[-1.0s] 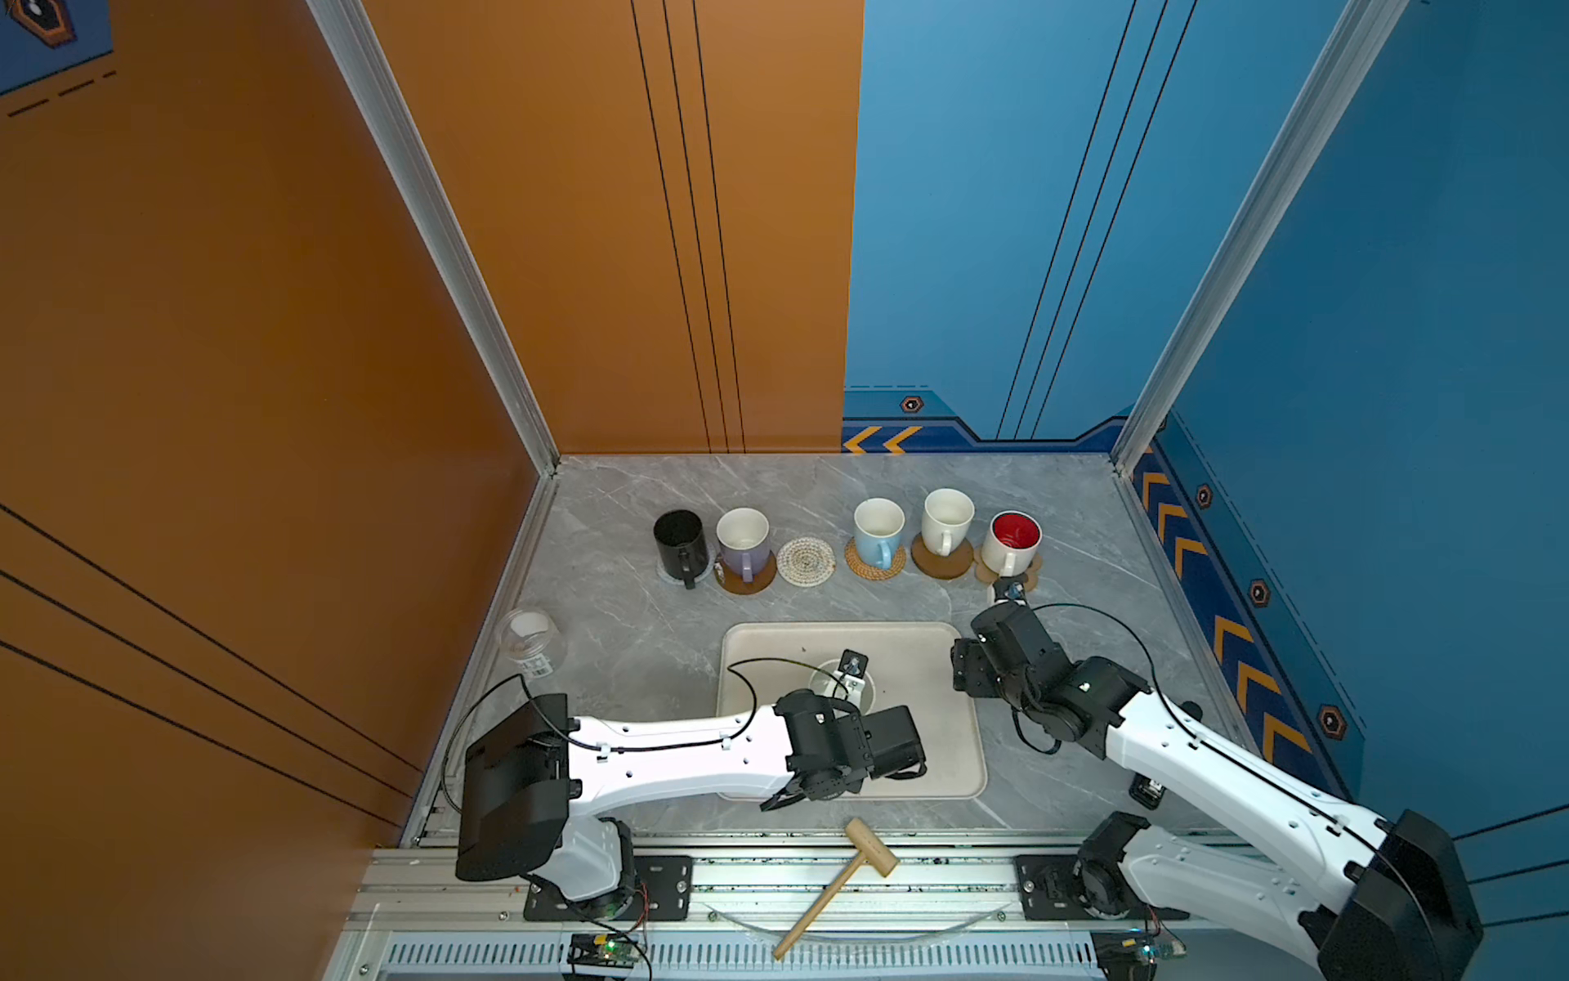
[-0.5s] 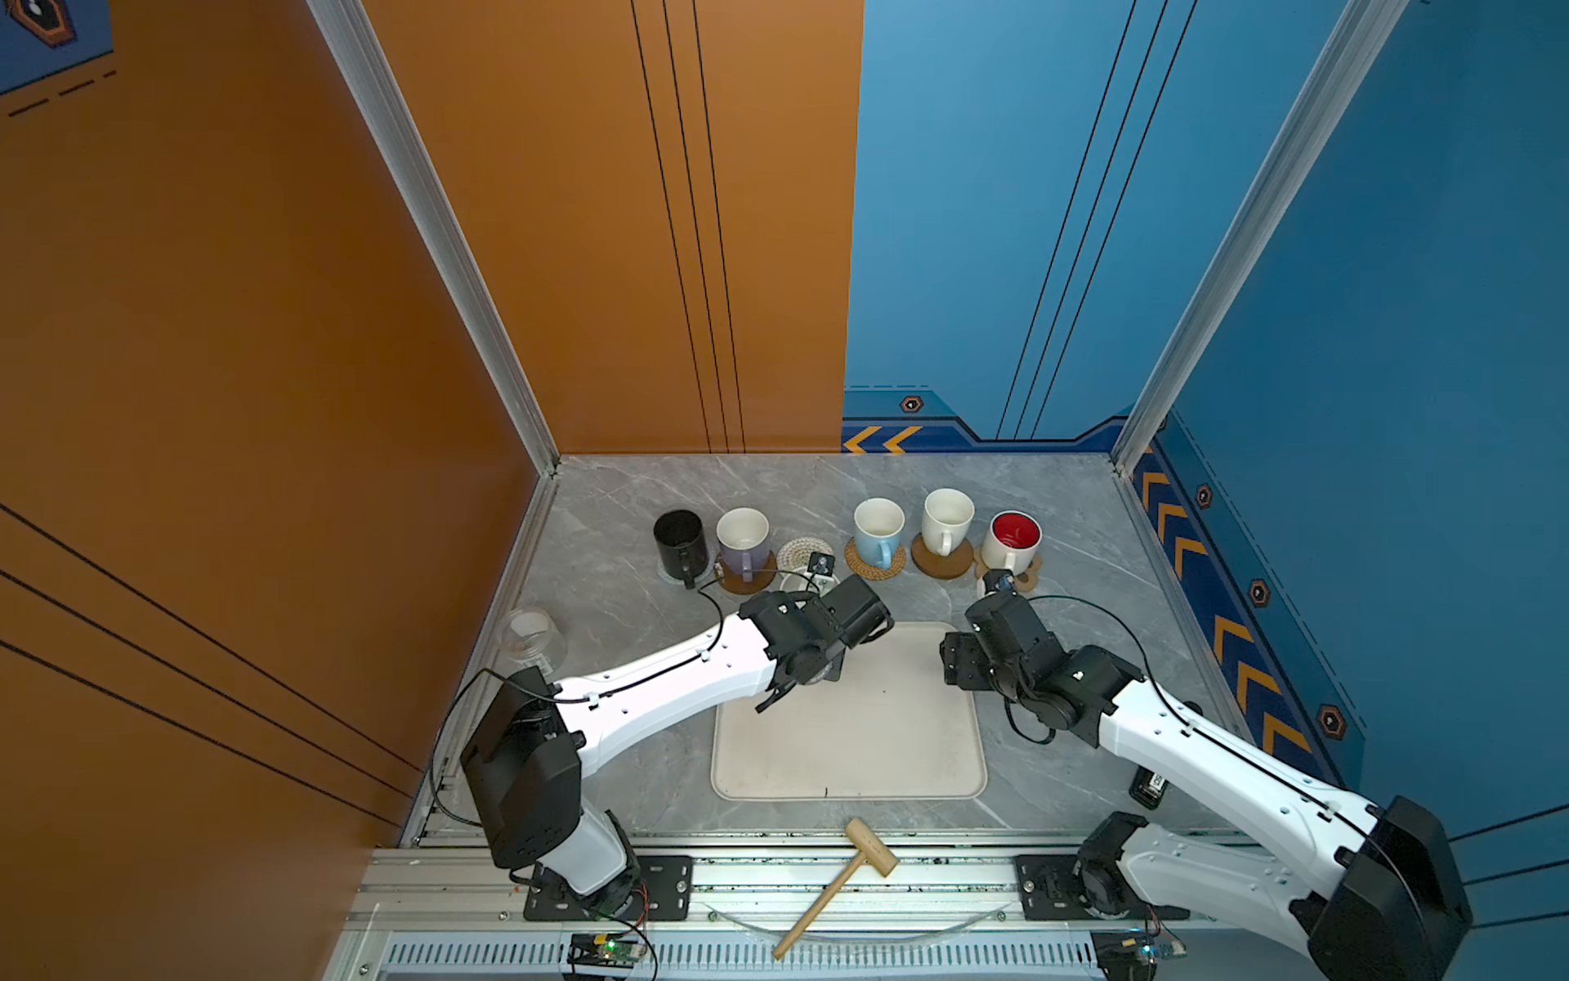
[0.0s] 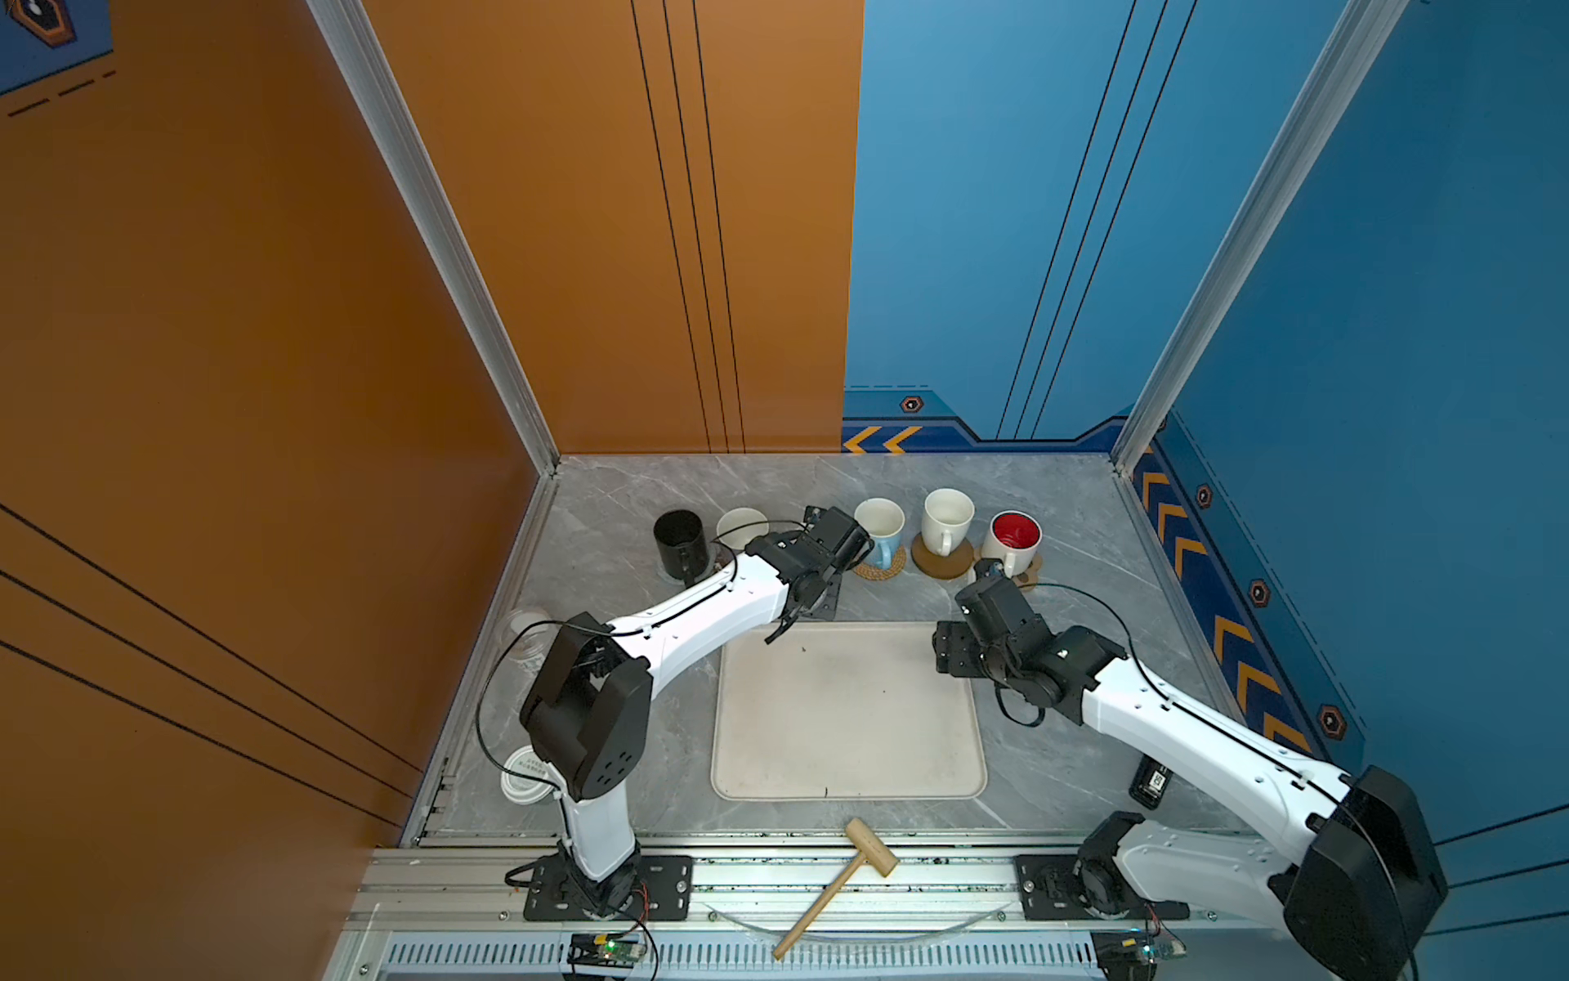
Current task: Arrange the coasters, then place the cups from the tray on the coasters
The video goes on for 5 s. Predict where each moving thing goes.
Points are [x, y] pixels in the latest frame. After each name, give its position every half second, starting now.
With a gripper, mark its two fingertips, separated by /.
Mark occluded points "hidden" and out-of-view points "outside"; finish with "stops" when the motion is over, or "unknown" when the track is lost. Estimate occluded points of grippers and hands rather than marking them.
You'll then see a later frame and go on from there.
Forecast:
robot's left gripper: [796, 590]/[806, 592] [808, 573]/[817, 575] [809, 561]/[819, 563] [802, 559]/[812, 560] [802, 560]/[812, 561] [804, 561]/[814, 562] [798, 558]/[821, 560] [793, 551]/[822, 554] [798, 550]/[829, 555] [758, 555]/[811, 565] [622, 595]/[694, 587]
robot's right gripper: [937, 640]/[987, 643] [939, 638]/[988, 643] [939, 644]/[987, 651] [934, 646]/[981, 653] [932, 648]/[980, 655] [930, 650]/[977, 656] [927, 649]/[975, 655] [926, 650]/[974, 656] [922, 648]/[972, 653] [921, 629]/[984, 635] [1016, 607]/[1085, 626]

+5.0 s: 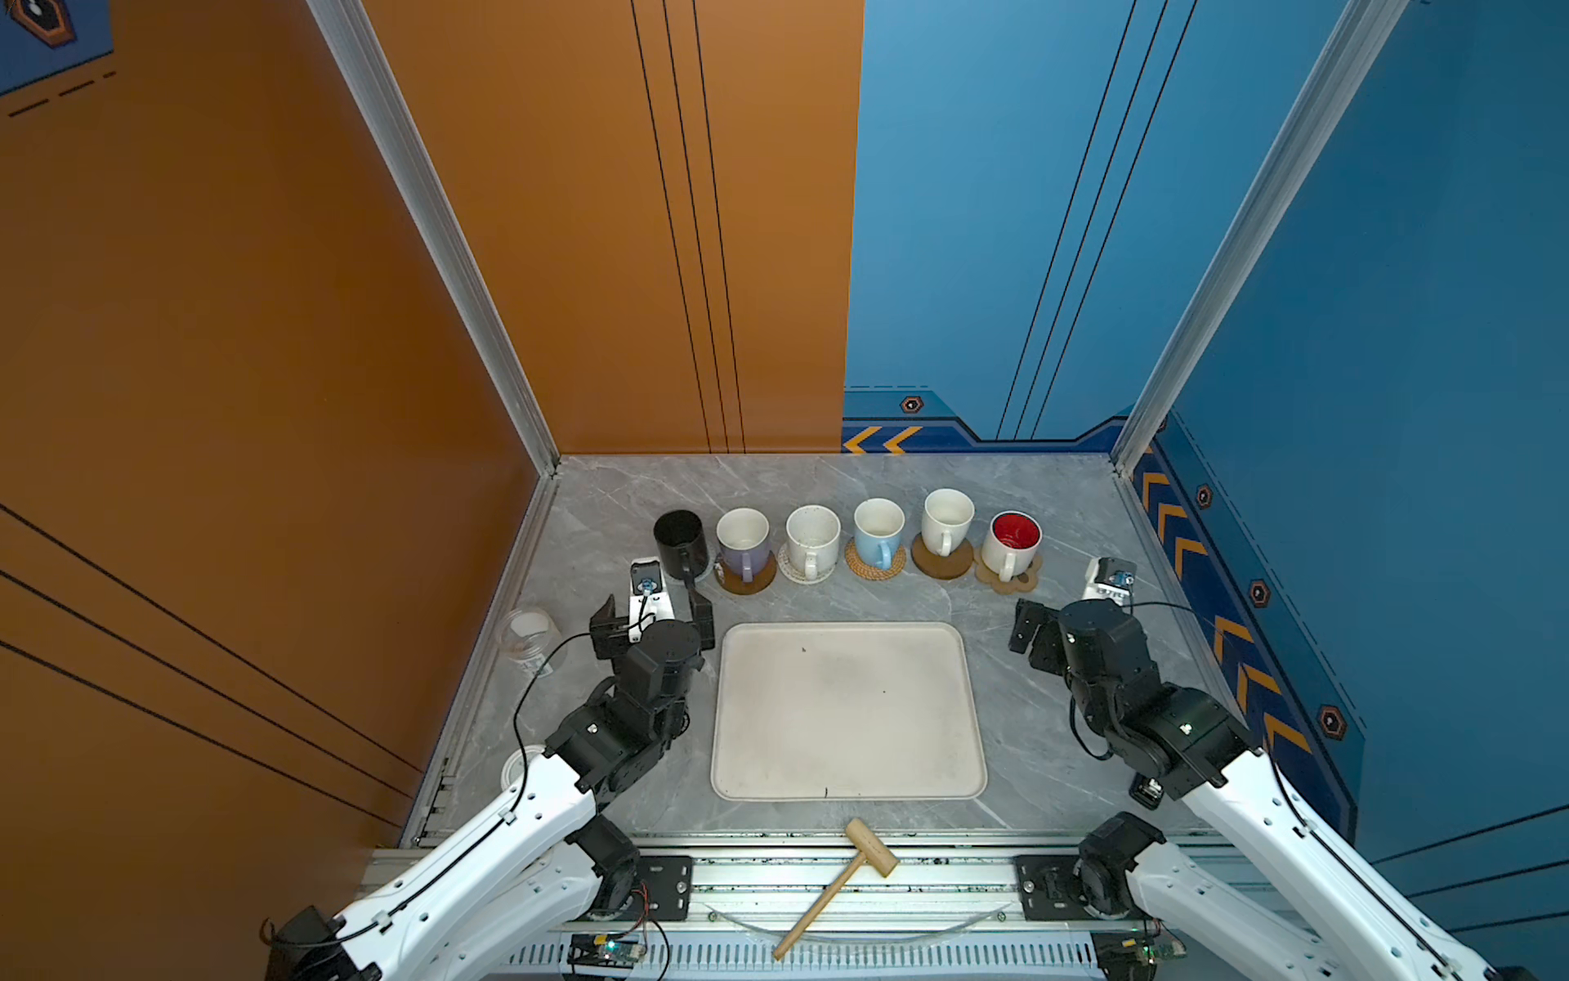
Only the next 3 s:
robot's left gripper: [613, 599]/[685, 588] [559, 626]/[623, 606] [591, 607]/[652, 596] [603, 598]/[663, 590] stops
robot's right gripper: [1024, 604]/[1094, 624] [1058, 614]/[1122, 637] [1053, 594]/[1113, 613] [1030, 589]/[1089, 602] stops

